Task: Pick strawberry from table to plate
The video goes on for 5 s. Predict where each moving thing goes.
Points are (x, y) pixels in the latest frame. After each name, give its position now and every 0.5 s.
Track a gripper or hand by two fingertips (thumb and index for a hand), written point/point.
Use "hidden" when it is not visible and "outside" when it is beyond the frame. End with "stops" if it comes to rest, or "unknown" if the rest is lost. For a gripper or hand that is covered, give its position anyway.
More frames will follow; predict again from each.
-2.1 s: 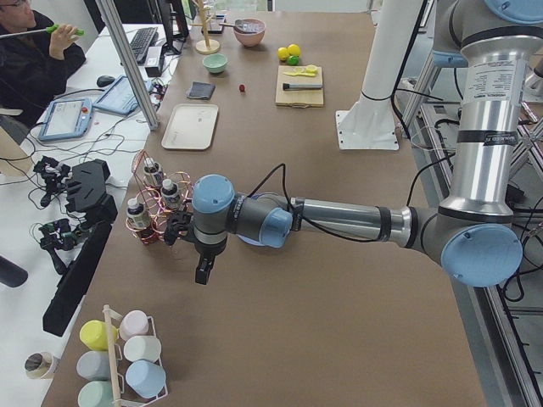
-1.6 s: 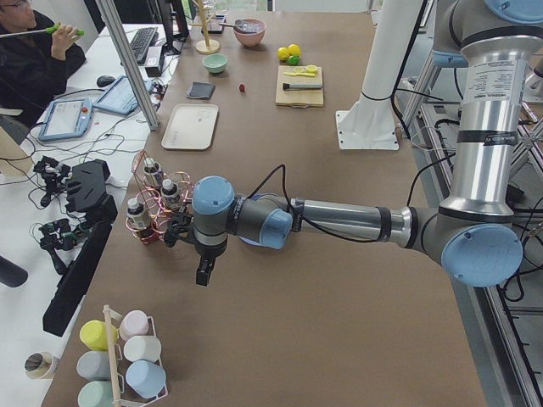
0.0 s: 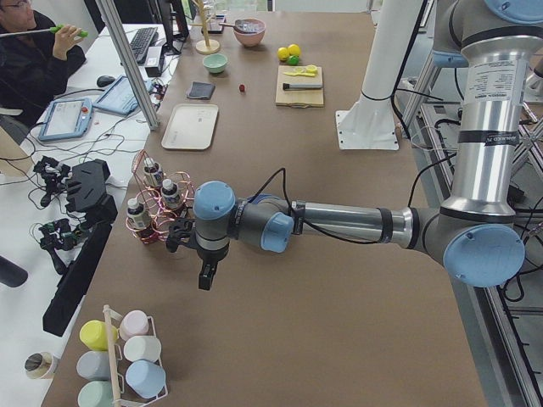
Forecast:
robot's left gripper: (207, 285)/(216, 257) (207, 285)/(216, 257) (208, 286)/(217, 258) (210, 288)/(219, 259) (207, 268)/(220, 243) (209, 254)/(226, 232) (217, 242)/(229, 218) (231, 248)/(240, 225) (240, 246)/(248, 224) (243, 246)/(249, 228) (246, 243)/(249, 233)
robot's right gripper: (271, 1)/outside (271, 1)/outside (271, 1)/outside (271, 1)/outside (271, 1)/outside (270, 1)/outside (270, 1)/outside (269, 1)/outside (266, 5)/outside (260, 11)/(260, 6) (260, 13)/(260, 8)

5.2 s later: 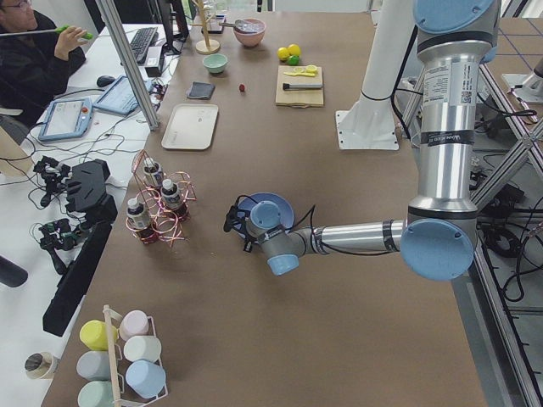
blue plate: (265, 219) (262, 201) (259, 183) (250, 156) (247, 131) (259, 119) (274, 119) stops
robot's left gripper: (247, 243)/(250, 234) (253, 237)/(254, 235) (255, 215)/(256, 213) (241, 185)/(241, 184) (242, 155)/(242, 154) (261, 136)/(261, 136) (279, 136)/(279, 135) (279, 138)/(279, 137) (279, 141)/(278, 136) (269, 141)/(267, 123) (256, 147)/(258, 129)
robot's right gripper: (260, 13)/(260, 8) (260, 12)/(260, 7) (258, 12)/(258, 7) (253, 19)/(252, 15) (248, 30)/(247, 24) (243, 49)/(244, 43) (243, 60)/(245, 53) (245, 64)/(248, 58) (246, 67)/(248, 60) (246, 72)/(248, 65) (243, 78)/(245, 70)

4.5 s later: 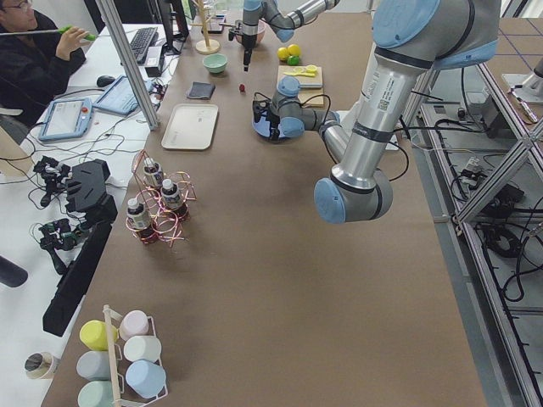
robot's left gripper: (269, 141)/(267, 123) (256, 147)/(258, 129) (245, 155)/(249, 137) (242, 157)/(246, 139) (242, 159)/(246, 141) (239, 159)/(243, 141) (236, 166)/(242, 147) (230, 187)/(239, 168) (223, 216)/(234, 196) (222, 226)/(233, 205) (220, 230)/(230, 210)
robot's right gripper: (246, 72)/(248, 65) (243, 78)/(245, 70) (242, 85)/(244, 77) (242, 91)/(244, 82) (241, 90)/(242, 86) (236, 85)/(237, 82) (243, 86)/(244, 83) (254, 99)/(255, 95) (267, 113)/(267, 109) (273, 121)/(273, 117) (273, 124)/(273, 120)

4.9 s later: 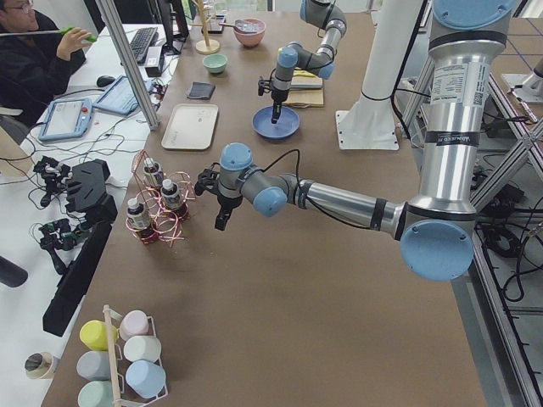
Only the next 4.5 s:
human hand: (82, 35)/(91, 35) (82, 35)/(91, 35) (82, 35)/(91, 35) (82, 35)/(92, 35) (82, 35)/(91, 34) (83, 35)/(91, 35) (83, 36)/(91, 36) (84, 37)/(91, 38) (83, 40)/(91, 43) (82, 42)/(90, 46)
robot's left gripper: (221, 229)/(231, 209) (214, 242)/(225, 221) (210, 261)/(222, 239) (210, 289)/(225, 265) (206, 288)/(219, 263) (195, 273)/(206, 246) stops
robot's right gripper: (273, 124)/(273, 119) (273, 124)/(273, 115) (265, 105)/(266, 95) (250, 61)/(251, 51) (251, 26)/(250, 18) (261, 10)/(260, 3) (265, 6)/outside stops

